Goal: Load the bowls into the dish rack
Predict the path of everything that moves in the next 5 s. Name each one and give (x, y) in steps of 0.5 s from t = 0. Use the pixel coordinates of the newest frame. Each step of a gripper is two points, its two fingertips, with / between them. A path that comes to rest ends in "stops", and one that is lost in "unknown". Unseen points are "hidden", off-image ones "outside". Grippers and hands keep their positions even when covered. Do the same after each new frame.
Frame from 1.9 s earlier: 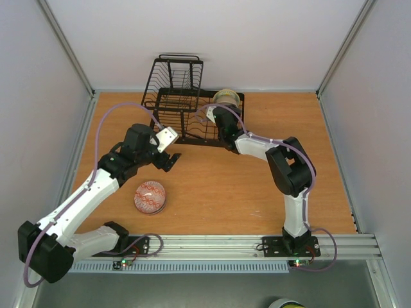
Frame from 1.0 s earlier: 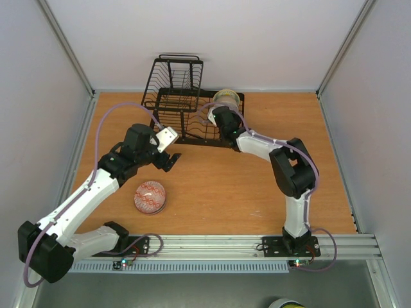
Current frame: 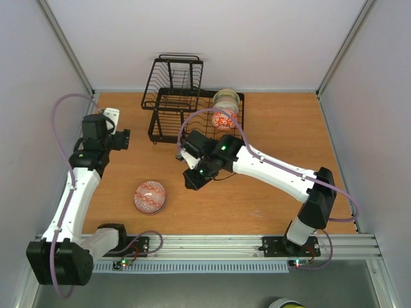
red geometric patterned bowl: (150, 196) (150, 196) (150, 196) (151, 199) (152, 195) (170, 175) (220, 136) (223, 125) stops
robot's right gripper: (181, 183)/(184, 179) (159, 187)/(164, 179) (155, 186)/(158, 180) (156, 187)/(157, 187) (156, 183)/(156, 183) (168, 161)/(168, 161) (227, 125)/(227, 125) (226, 109)/(226, 109) (228, 111)/(228, 111) (228, 115)/(228, 115) (227, 120)/(227, 119)

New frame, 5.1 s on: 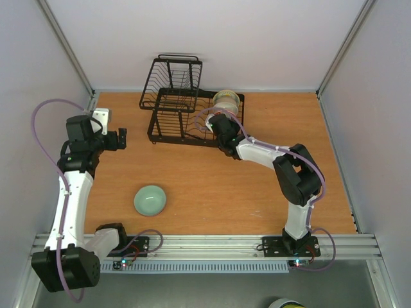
pale green bowl: (150, 200) (150, 200) (150, 200) (150, 200) (150, 200) (150, 200) (150, 200) (153, 200) (156, 188) (214, 146) hidden
robot's right gripper: (226, 121)/(227, 119) (224, 127)/(228, 113) (206, 128)/(214, 119) (173, 195)/(176, 185) (158, 195)/(161, 186) (155, 192)/(157, 185) (157, 190)/(157, 189) (157, 186)/(157, 186) (160, 171)/(160, 171) (221, 131)/(221, 131) (226, 115)/(226, 115)

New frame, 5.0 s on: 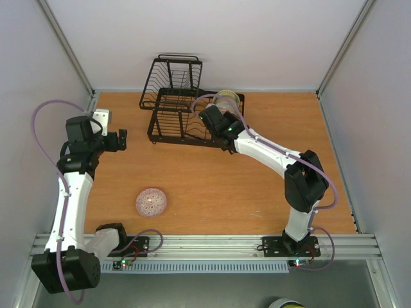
pink speckled bowl: (151, 202) (151, 202) (151, 202) (151, 202) (151, 202) (151, 202) (151, 202) (151, 202) (151, 202) (157, 202) (184, 166)
robot's right gripper: (226, 116)/(226, 116) (224, 117)/(224, 117) (222, 120)/(222, 120) (224, 125)/(224, 125) (224, 132)/(224, 125) (218, 125)/(224, 112) (181, 171)/(184, 161) (161, 201)/(162, 190) (154, 196)/(156, 187) (158, 194)/(158, 194) (182, 148)/(182, 148)

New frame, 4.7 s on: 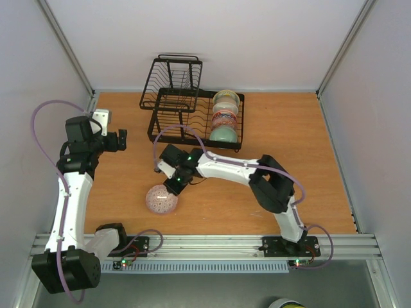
pink speckled bowl: (161, 200) (200, 144) (213, 107) (208, 102) (202, 110) (202, 110) (204, 107) (204, 105) (203, 105) (201, 106) (198, 108)
robot's right gripper: (163, 189)/(163, 188) (216, 118)/(216, 118) (219, 91)/(219, 91) (212, 98)/(212, 98) (208, 99)/(208, 98) (209, 95)/(209, 95) (208, 93)/(208, 92) (208, 90)/(208, 90) (207, 89)/(207, 88) (204, 88)/(204, 88) (202, 92)/(203, 91)

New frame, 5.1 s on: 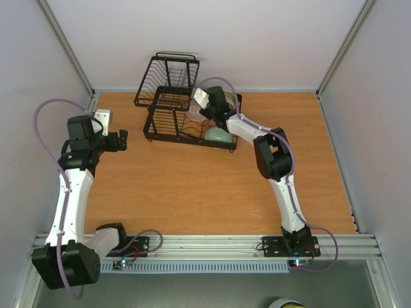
pink speckled bowl: (197, 110) (195, 113) (194, 113) (194, 114) (193, 116) (191, 117) (193, 113) (195, 109) (195, 108) (193, 109) (192, 110)
robot's right gripper: (201, 94)/(201, 94) (199, 97)/(199, 97) (199, 98)/(199, 98) (199, 101)/(199, 100) (196, 104)/(196, 103) (195, 102)/(195, 101) (198, 98)/(198, 97) (199, 94)/(199, 94) (198, 93)/(198, 93) (193, 97)/(193, 97) (193, 98)/(193, 97)

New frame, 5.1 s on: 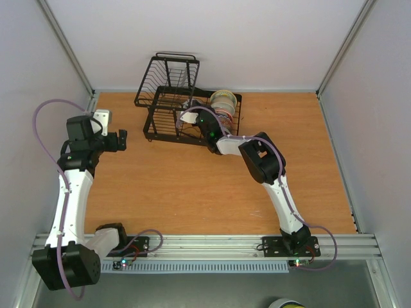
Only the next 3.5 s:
robot's right gripper: (193, 98)/(193, 98) (193, 105)/(192, 97) (193, 105)/(195, 92) (194, 111)/(196, 98) (195, 116)/(198, 102) (196, 115)/(200, 100) (208, 115)/(222, 92) (236, 134)/(259, 119)

